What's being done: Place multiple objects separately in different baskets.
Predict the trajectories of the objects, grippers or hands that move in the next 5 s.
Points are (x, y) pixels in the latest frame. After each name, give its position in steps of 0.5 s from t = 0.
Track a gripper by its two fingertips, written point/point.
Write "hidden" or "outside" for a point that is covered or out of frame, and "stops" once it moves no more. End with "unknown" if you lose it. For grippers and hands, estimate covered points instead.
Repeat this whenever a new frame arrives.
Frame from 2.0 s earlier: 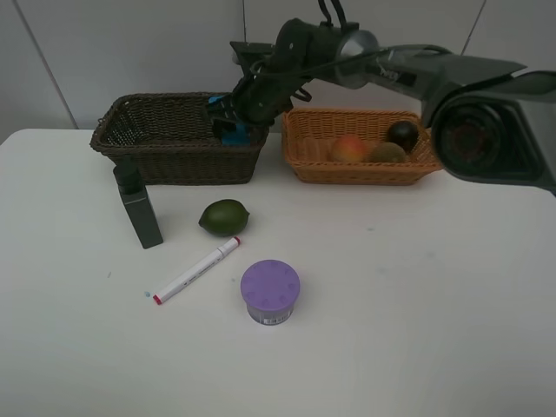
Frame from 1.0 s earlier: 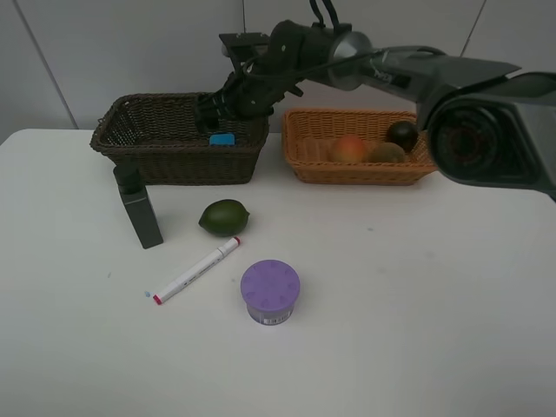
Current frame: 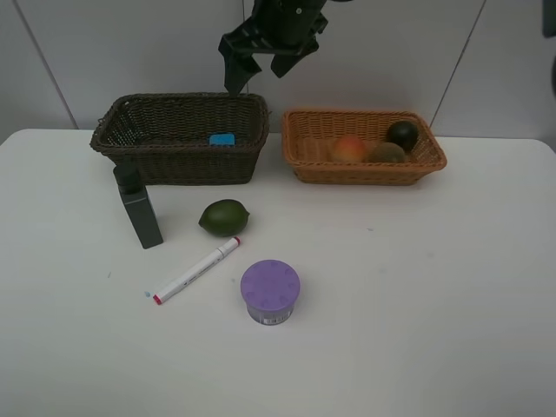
right gripper: (233, 95)/(277, 76) (229, 83)/(282, 62) (264, 235)/(313, 192) (264, 291)/(290, 265) (257, 322)/(283, 288) (264, 327)/(286, 288) (268, 338)/(287, 292) (256, 331)/(279, 287) (250, 323)/(275, 282) stops

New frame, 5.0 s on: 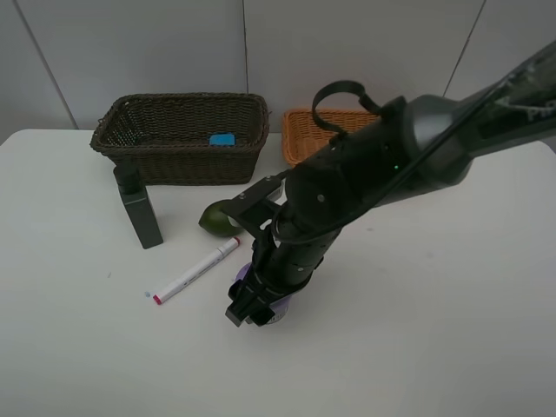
purple-lidded round container: (264, 293) (261, 271) (259, 208) (230, 81) (215, 60) (186, 77) (198, 97) (199, 113) (188, 123) (177, 134) (173, 137)
right gripper: (253, 324)/(275, 283) (250, 304)/(273, 263) (246, 243)/(273, 204) (214, 109)/(245, 82) (196, 76)/(233, 57) (171, 104)/(200, 85) (185, 121)/(210, 105) (193, 130)/(217, 115) (192, 126)/(219, 111) (192, 123)/(220, 108) (215, 112)/(252, 94)

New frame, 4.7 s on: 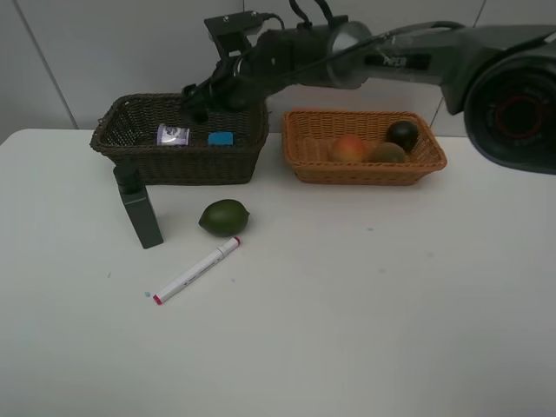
right gripper: (192, 122)/(221, 107) (228, 106)/(270, 87) (263, 91)/(320, 67) (361, 147)/(403, 146) (486, 256)/(533, 189) outside outside outside outside outside outside

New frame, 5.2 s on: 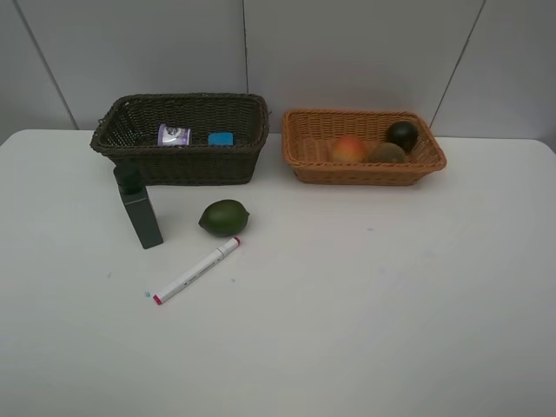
left gripper: outside outside outside outside (28, 163)/(83, 144) (49, 169)/(102, 151) (84, 178)/(133, 163) (109, 189)/(154, 177) (111, 206)/(157, 194) (115, 217)/(160, 204) (118, 217)/(163, 205)

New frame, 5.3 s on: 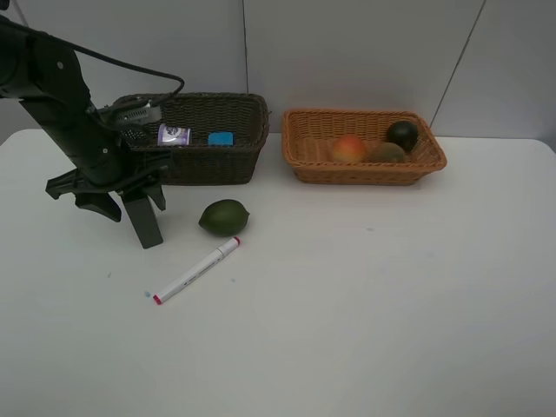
dark rectangular bottle: (139, 207) (141, 205) (126, 191) (107, 173) (97, 106) (106, 66) (139, 80) (141, 104) (136, 122) (141, 124) (141, 124)
left gripper: (119, 221)/(164, 208) (122, 222)/(163, 212) (106, 210)/(149, 200) (86, 193)/(133, 182) (74, 121)/(123, 114) (84, 76)/(130, 73) (119, 83)/(158, 84) (121, 96)/(163, 97) (113, 98)/(164, 99) (112, 97)/(164, 98) (121, 83)/(175, 88)

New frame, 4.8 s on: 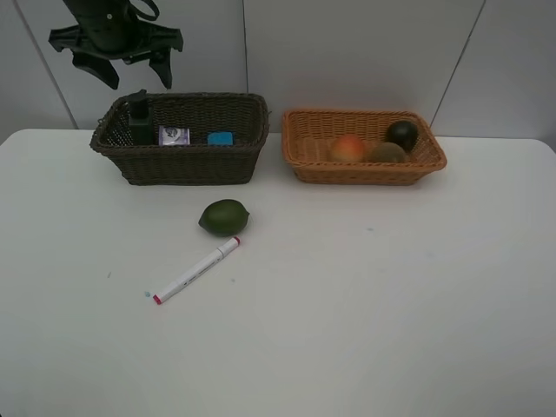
left gripper: (116, 88)/(169, 88) (136, 89)/(191, 104) (165, 155)/(213, 185) (178, 230)/(201, 254) (185, 254)/(204, 275) (192, 272)/(212, 293) (192, 275)/(211, 295) (191, 276)/(211, 297) (191, 277)/(209, 297) (187, 277)/(205, 297) (187, 279)/(197, 291)

